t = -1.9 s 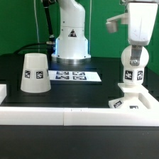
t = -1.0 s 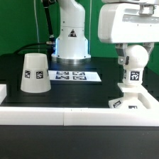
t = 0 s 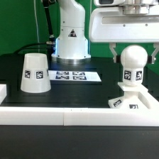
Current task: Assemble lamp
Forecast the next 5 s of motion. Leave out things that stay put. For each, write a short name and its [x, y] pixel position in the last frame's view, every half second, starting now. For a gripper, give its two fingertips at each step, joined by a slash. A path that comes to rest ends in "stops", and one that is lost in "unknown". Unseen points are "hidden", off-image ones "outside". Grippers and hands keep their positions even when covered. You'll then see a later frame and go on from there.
gripper: [121, 62]/[147, 63] [122, 62]/[147, 64] [126, 62]/[144, 65] [130, 62]/[140, 66] [131, 61]/[140, 66] [125, 61]/[149, 64] [119, 63]/[150, 63] [120, 64]/[151, 62] [122, 65]/[146, 61] [130, 66]/[142, 60] [134, 65]/[137, 59]

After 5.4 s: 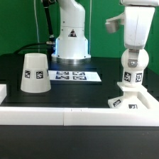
gripper: [133, 66]/[133, 59] [132, 65]/[134, 60] [126, 64]/[141, 61] [123, 64]/[144, 62] [121, 63]/[147, 63] [122, 62]/[148, 64] [124, 62]/[146, 64] [130, 62]/[145, 64] [136, 61]/[143, 65] [138, 61]/[137, 66] [133, 61]/[146, 66]

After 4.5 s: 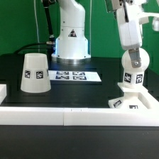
white lamp bulb: [135, 67] [134, 67] [134, 67] [134, 67] [134, 67] [136, 67] [135, 67] [133, 67] [132, 67] stops
gripper: [138, 61]/[137, 66] [133, 61]/[146, 66] [126, 62]/[150, 64] [118, 63]/[150, 61] [119, 64]/[149, 61] [127, 67]/[149, 62] [130, 68]/[141, 63] [130, 67]/[136, 63] [127, 67]/[135, 63] [122, 66]/[141, 64] [119, 65]/[143, 64]

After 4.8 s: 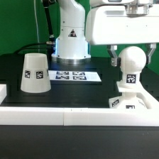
white lamp base: [129, 99] [127, 99] stops
gripper: [120, 65]/[142, 64] [117, 65]/[144, 65] [117, 65]/[144, 65] [115, 64]/[147, 64] [105, 57]/[133, 57] [100, 58]/[128, 57] [66, 52]/[92, 52] [53, 52]/[79, 52] [36, 52]/[61, 52] [36, 57]/[60, 57] [36, 61]/[60, 62]

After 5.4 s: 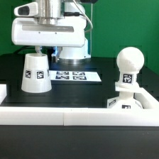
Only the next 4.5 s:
white conical lampshade: [37, 74] [38, 71] [61, 61] [77, 51] [92, 45] [110, 41] [128, 36] [134, 42] [132, 55] [130, 68]
gripper: [44, 62]/[52, 62] [49, 61]/[51, 61] [72, 49]/[74, 49] [95, 32]/[97, 32] [98, 28]/[100, 28] [120, 6]/[122, 6] [148, 9]/[150, 9] [148, 30]/[150, 30] [145, 45]/[147, 45] [141, 46]/[144, 46]

